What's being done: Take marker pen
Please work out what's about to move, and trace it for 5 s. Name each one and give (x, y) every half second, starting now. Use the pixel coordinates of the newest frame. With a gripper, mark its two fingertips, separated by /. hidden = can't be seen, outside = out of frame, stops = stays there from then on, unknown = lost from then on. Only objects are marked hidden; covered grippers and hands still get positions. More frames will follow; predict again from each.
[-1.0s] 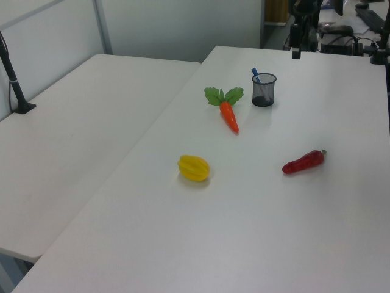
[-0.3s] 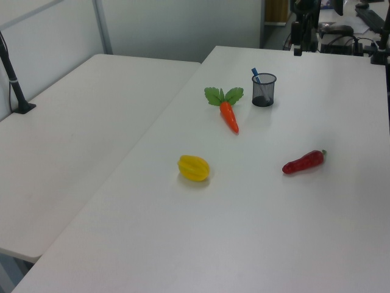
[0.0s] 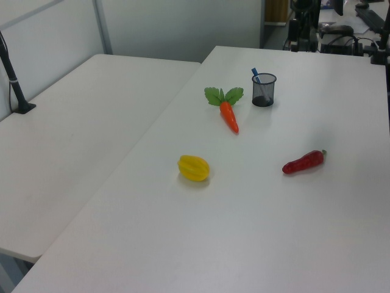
blue and white marker pen: (261, 85) (261, 85) (261, 85) (261, 85) (262, 86) (261, 83) (260, 60) (263, 55) (264, 78) (271, 104) (273, 123)
gripper: (304, 38)/(294, 50) (289, 39)/(277, 50) (271, 54)/(257, 63) (261, 65)/(252, 71) (258, 69)/(252, 73) (255, 67)/(252, 69) (254, 41)/(251, 43) (258, 31)/(255, 33) (254, 64)/(251, 66) (257, 93)/(255, 96) (257, 107)/(255, 111)

